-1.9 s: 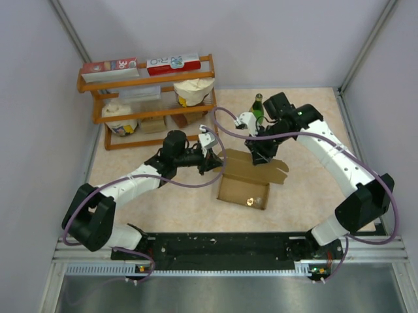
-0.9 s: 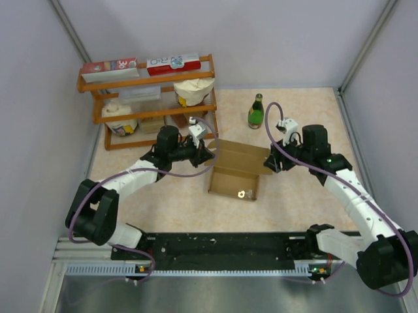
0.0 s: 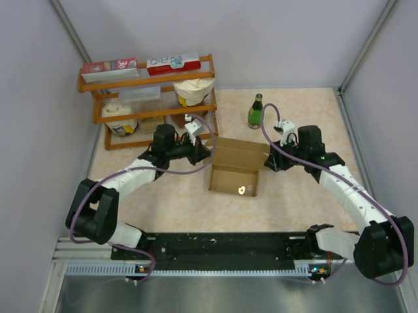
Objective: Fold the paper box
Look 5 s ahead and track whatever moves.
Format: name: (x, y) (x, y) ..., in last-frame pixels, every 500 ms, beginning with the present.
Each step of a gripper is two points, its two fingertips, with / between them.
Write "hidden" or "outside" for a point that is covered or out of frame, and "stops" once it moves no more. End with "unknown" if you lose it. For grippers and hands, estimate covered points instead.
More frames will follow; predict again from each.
brown cardboard box: (236, 165) (238, 164) (240, 162) (240, 164) (241, 166) (243, 171) (244, 176) (244, 179) (242, 181) (242, 176) (237, 175)
robot's left gripper: (212, 153)/(212, 153) (213, 153)/(213, 153) (215, 153)/(216, 154) (218, 153)/(220, 154) (219, 156)/(222, 157) (218, 162)/(222, 163) (219, 170)/(223, 170) (217, 174)/(222, 175) (215, 175)/(218, 175) (216, 173)/(218, 174) (209, 170)/(210, 171)
robot's right gripper: (265, 163)/(271, 160) (263, 164)/(266, 162) (265, 160)/(266, 160) (265, 162)/(266, 162) (266, 163)/(266, 163) (266, 165)/(266, 165) (267, 169)/(267, 169) (265, 172)/(266, 171) (265, 175)/(267, 174) (264, 174)/(277, 170) (263, 166)/(276, 162)

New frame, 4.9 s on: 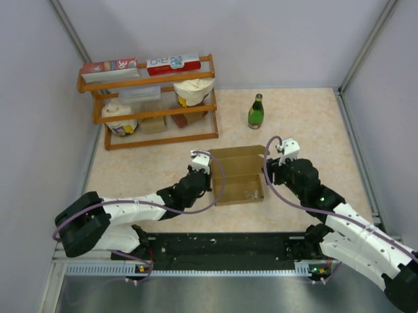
brown cardboard box: (238, 175) (235, 174) (236, 175) (236, 175) (235, 175) (237, 164) (236, 163) (236, 164) (237, 169) (240, 172) (240, 172)
robot's left gripper: (210, 171)/(211, 171) (210, 167)/(211, 167) (210, 167)/(211, 167) (210, 166)/(211, 166) (210, 167)/(211, 167) (212, 160)/(213, 161) (210, 159)/(211, 159) (211, 160)/(211, 160) (213, 163)/(213, 163) (216, 166)/(216, 166) (217, 164)/(218, 164)
robot's right gripper: (263, 167)/(276, 162) (259, 161)/(268, 156) (259, 166)/(265, 163) (261, 166)/(263, 165) (261, 165)/(261, 165) (262, 152)/(262, 152) (259, 151)/(259, 151) (259, 152)/(259, 152) (261, 158)/(261, 158) (263, 160)/(263, 160) (264, 161)/(264, 161)

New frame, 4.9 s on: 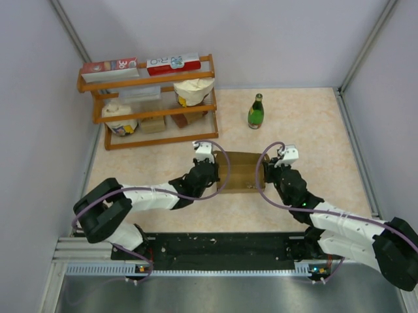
robot's left gripper: (217, 164)/(218, 164) (216, 160)/(218, 160) (215, 158)/(217, 158) (214, 161)/(216, 161) (215, 163)/(217, 163) (212, 168)/(224, 168) (208, 173)/(225, 174) (207, 178)/(226, 179) (207, 181)/(221, 184) (212, 160)/(212, 160) (232, 155)/(232, 155)
robot's right gripper: (264, 161)/(264, 161) (264, 159)/(264, 159) (260, 153)/(260, 153) (260, 156)/(260, 156) (260, 159)/(260, 159) (259, 160)/(259, 160) (259, 161)/(259, 161) stops

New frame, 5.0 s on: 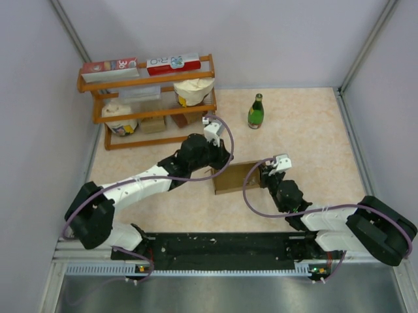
brown cardboard box: (236, 177) (237, 178) (237, 178) (238, 179) (237, 182) stops
robot's left gripper: (232, 156)/(232, 156) (238, 161)/(238, 161) (238, 167)/(238, 167) (236, 179)/(236, 179) (233, 180)/(233, 180) (207, 156)/(207, 156) (207, 170)/(207, 170) (207, 174)/(207, 174) (206, 180)/(206, 180) (196, 183)/(209, 184) (202, 182)/(202, 182)
robot's right gripper: (259, 164)/(260, 164) (258, 165)/(262, 164) (262, 174)/(269, 173) (266, 170)/(274, 167) (262, 169)/(275, 167) (265, 163)/(266, 163) (242, 175)/(243, 175) (240, 182)/(240, 182) (244, 179)/(245, 178) (263, 174)/(270, 172) (268, 173)/(268, 173)

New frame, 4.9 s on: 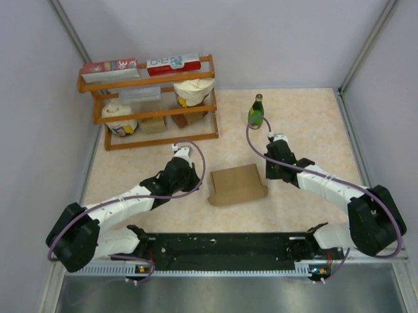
robot's left gripper: (200, 182)/(200, 182) (210, 182)/(210, 182) (213, 177)/(213, 177) (193, 177)/(204, 177) (198, 184)/(211, 187) (201, 191)/(216, 196) (204, 191)/(220, 196) (207, 188)/(223, 193) (209, 189)/(224, 193) stops
robot's right gripper: (269, 172)/(269, 172) (261, 173)/(261, 173) (261, 174)/(261, 174) (266, 174)/(273, 174) (255, 184)/(272, 182) (252, 190)/(268, 188) (252, 190)/(265, 189) (252, 191)/(264, 190) (251, 192)/(261, 190) stops

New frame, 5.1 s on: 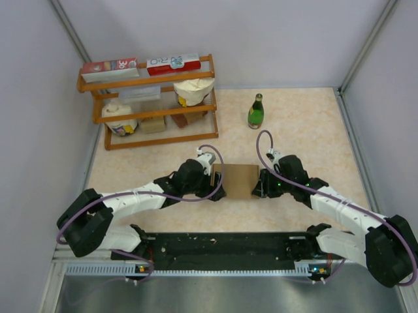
robot's left gripper: (211, 189)/(225, 194) (210, 191)/(224, 196) (212, 191)/(224, 196) (212, 193)/(223, 197) (211, 192)/(222, 196) (210, 191)/(222, 196) (201, 187)/(215, 192) (212, 163)/(212, 163) (230, 140)/(230, 140) (231, 146)/(231, 146) (228, 157)/(228, 157)
robot's right gripper: (252, 192)/(259, 192) (253, 192)/(258, 191) (253, 191)/(258, 191) (254, 191)/(258, 191) (254, 191)/(257, 190) (253, 189)/(259, 189) (255, 187)/(262, 186) (258, 184)/(260, 183) (244, 186)/(244, 186) (240, 188)/(240, 188) (237, 188)/(237, 188)

